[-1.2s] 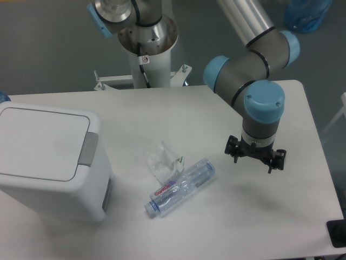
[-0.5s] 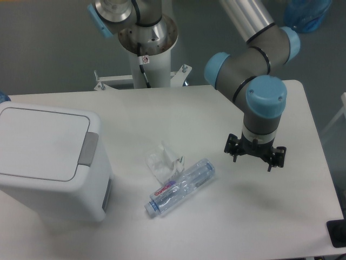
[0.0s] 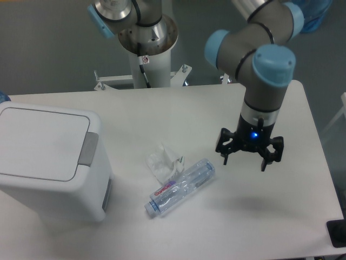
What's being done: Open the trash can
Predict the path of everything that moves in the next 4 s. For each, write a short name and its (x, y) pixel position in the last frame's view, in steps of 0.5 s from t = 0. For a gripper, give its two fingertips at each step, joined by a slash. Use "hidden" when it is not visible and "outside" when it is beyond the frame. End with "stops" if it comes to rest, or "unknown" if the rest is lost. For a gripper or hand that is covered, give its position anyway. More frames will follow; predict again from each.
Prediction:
white trash can lid: (41, 144) (41, 144) (41, 144) (41, 144) (41, 144) (24, 130) (2, 116) (2, 122) (2, 122)
gripper: (263, 168)/(228, 162) (230, 166)/(193, 157) (176, 161)/(136, 147) (150, 165)/(111, 149) (135, 166)/(96, 151) (132, 165)/(94, 150) (132, 165)/(94, 151) (149, 168)/(108, 154) (239, 178)/(201, 176)

